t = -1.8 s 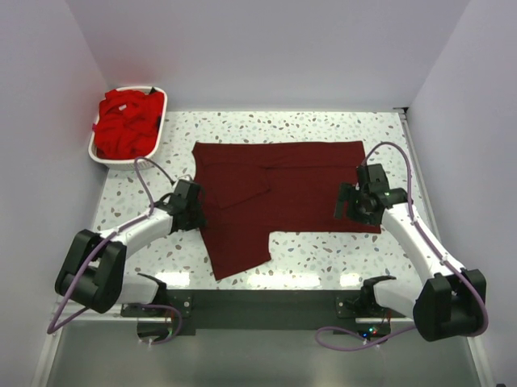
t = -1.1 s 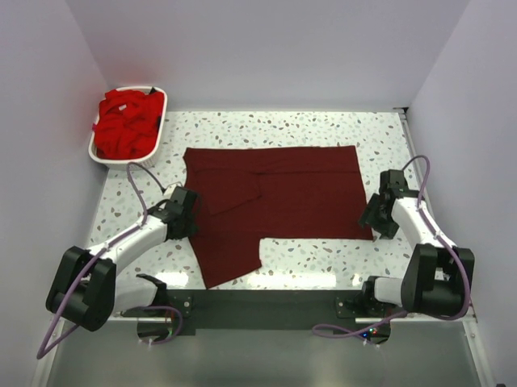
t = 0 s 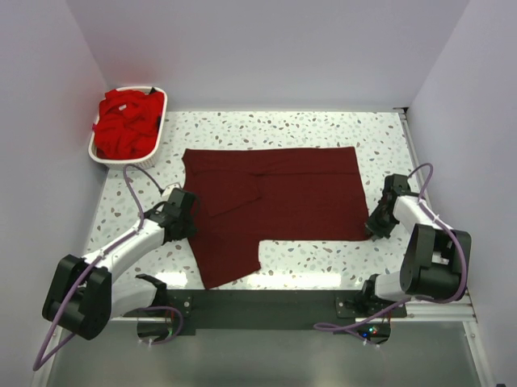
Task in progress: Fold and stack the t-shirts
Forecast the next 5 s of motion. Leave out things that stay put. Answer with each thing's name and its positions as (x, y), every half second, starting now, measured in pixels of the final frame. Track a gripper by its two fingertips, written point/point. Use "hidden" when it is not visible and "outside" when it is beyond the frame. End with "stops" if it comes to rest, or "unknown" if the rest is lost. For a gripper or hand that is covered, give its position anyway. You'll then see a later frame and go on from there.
maroon t-shirt: (269, 206) (270, 206) (268, 192) (266, 187) (266, 187) (266, 187) (266, 187) (266, 187) (270, 182) stops
robot's left gripper: (188, 232)/(188, 232) (187, 224)/(187, 224) (184, 203)/(184, 203) (187, 191)/(187, 191) (189, 193)/(189, 193) (176, 187)/(191, 181) (189, 218)/(208, 214) (201, 237)/(212, 236) (214, 206)/(214, 206) (223, 151)/(223, 151) (217, 144)/(217, 144)
robot's right gripper: (368, 236)/(369, 237) (374, 224)/(374, 224) (373, 196)/(373, 196) (366, 182)/(366, 182) (363, 186)/(363, 186) (356, 179)/(369, 185) (321, 197)/(345, 201) (310, 217)/(333, 219) (309, 216)/(332, 218) (308, 215)/(331, 216) (305, 198)/(325, 199)

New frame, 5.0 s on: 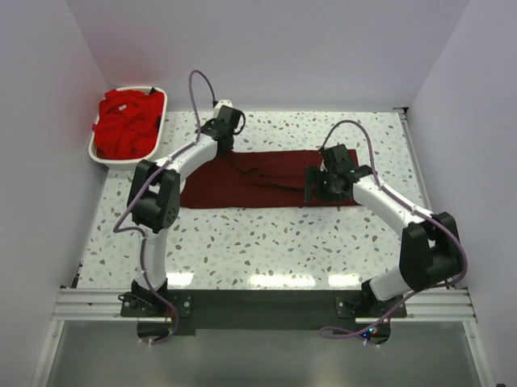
maroon t-shirt: (272, 179) (272, 179) (272, 179) (272, 179) (272, 179) (273, 189) (267, 203) stops
robot's left gripper: (217, 144)/(217, 144) (215, 147)/(215, 147) (215, 154)/(215, 154) (199, 153)/(217, 149) (183, 192)/(196, 188) (183, 213)/(184, 212) (178, 194)/(194, 185) (192, 182)/(205, 173) stops
robot's right gripper: (305, 198)/(325, 199) (307, 187)/(321, 188) (323, 173)/(335, 175) (328, 173)/(345, 176) (341, 191)/(355, 199) (356, 207)/(365, 216) (321, 189)/(334, 197) (264, 186)/(275, 194) (242, 184)/(250, 193) (237, 183)/(241, 189) (241, 188)/(241, 188)

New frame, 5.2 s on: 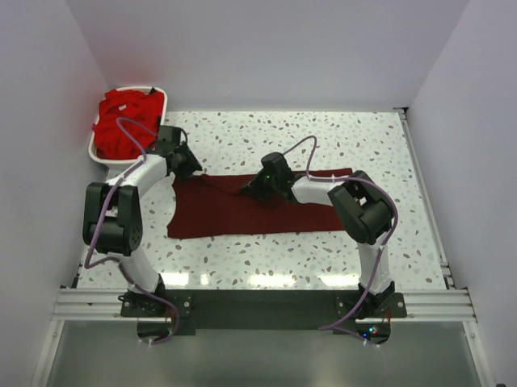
robot's left gripper: (193, 175)/(201, 169) (198, 183)/(204, 178) (202, 172)/(202, 172) (203, 164)/(203, 163) (202, 165)/(203, 165) (197, 176)/(198, 175) (194, 184)/(195, 184) (193, 194)/(194, 194) (185, 184)/(191, 181) (198, 187)/(200, 186) (185, 182)/(198, 176)
robot's right gripper: (241, 189)/(241, 189) (241, 189)/(241, 189) (241, 190)/(241, 190) (241, 183)/(241, 183) (244, 186)/(244, 186) (243, 189)/(243, 189) (243, 194)/(243, 194) (244, 202)/(245, 202) (237, 194)/(244, 197) (233, 196)/(239, 198) (267, 188)/(284, 187)

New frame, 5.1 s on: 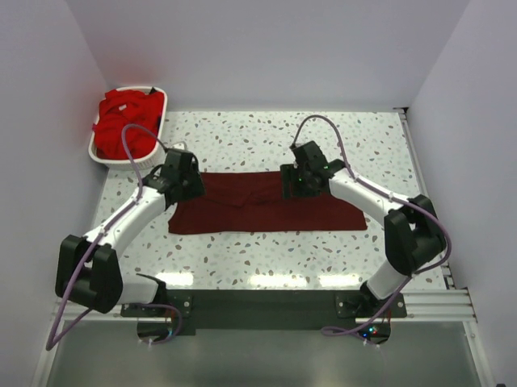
maroon t-shirt: (267, 202) (267, 202) (279, 215) (281, 218) (278, 215) (286, 190) (288, 185) stops
robot's left gripper: (188, 194)/(201, 190) (188, 220)/(198, 216) (202, 171)/(216, 169) (189, 141)/(216, 139) (169, 190)/(197, 186) (177, 200)/(204, 197) (193, 207)/(218, 204) (228, 243)/(250, 244) (239, 247)/(257, 248) (244, 249)/(260, 250) (249, 251)/(261, 252)
robot's right gripper: (283, 196)/(301, 194) (300, 220)/(317, 217) (276, 256)/(291, 252) (250, 217)/(260, 213) (232, 177)/(240, 177) (253, 138)/(264, 143) (280, 152)/(296, 155) (321, 237)/(334, 239) (322, 254)/(333, 256) (323, 254)/(332, 256) (326, 256)/(326, 256)

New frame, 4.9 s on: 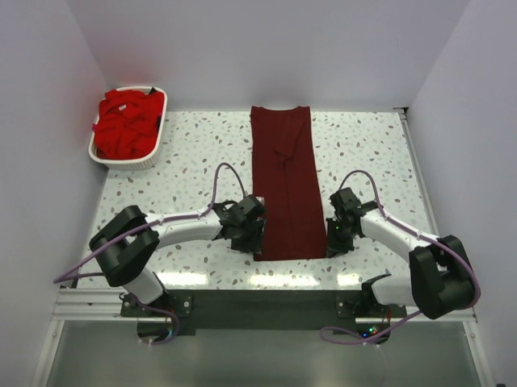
maroon t-shirt: (288, 185) (286, 185) (283, 190) (277, 200) (275, 184) stops
robot's left gripper: (249, 251)/(261, 252) (254, 255)/(260, 255) (245, 272)/(245, 272) (243, 247)/(243, 247) (239, 200)/(239, 200) (241, 189)/(241, 189) (230, 190)/(247, 189) (249, 215)/(252, 216) (250, 222)/(253, 223) (246, 192)/(250, 191) (250, 183)/(252, 183)
robot's right gripper: (326, 256)/(328, 256) (322, 256)/(322, 256) (318, 272)/(318, 272) (312, 246)/(312, 246) (306, 197)/(306, 197) (307, 191)/(307, 191) (302, 194)/(311, 194) (281, 199)/(283, 199) (280, 181)/(282, 181) (284, 173)/(289, 175) (292, 180)/(296, 183)

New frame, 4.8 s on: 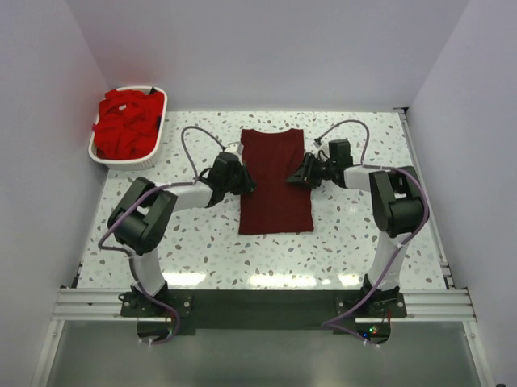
maroon t-shirt: (275, 182) (275, 180) (276, 180) (277, 183) (277, 183) (277, 183) (277, 183) (275, 185) (275, 185) (273, 187) (272, 219)
robot's left gripper: (253, 185)/(255, 185) (245, 187)/(251, 186) (250, 227)/(252, 227) (238, 232)/(246, 230) (233, 225)/(247, 225) (236, 229)/(244, 230) (244, 230)/(244, 230) (244, 234)/(244, 234) (244, 234)/(244, 234) (243, 237)/(243, 237) (231, 297)/(231, 297)
robot's right gripper: (287, 180)/(292, 183) (293, 186)/(299, 190) (291, 225)/(294, 230) (298, 220)/(307, 223) (308, 230)/(325, 231) (308, 236)/(325, 235) (304, 236)/(318, 234) (306, 237)/(316, 236) (306, 234)/(315, 234) (308, 235)/(308, 235) (312, 289)/(312, 289)

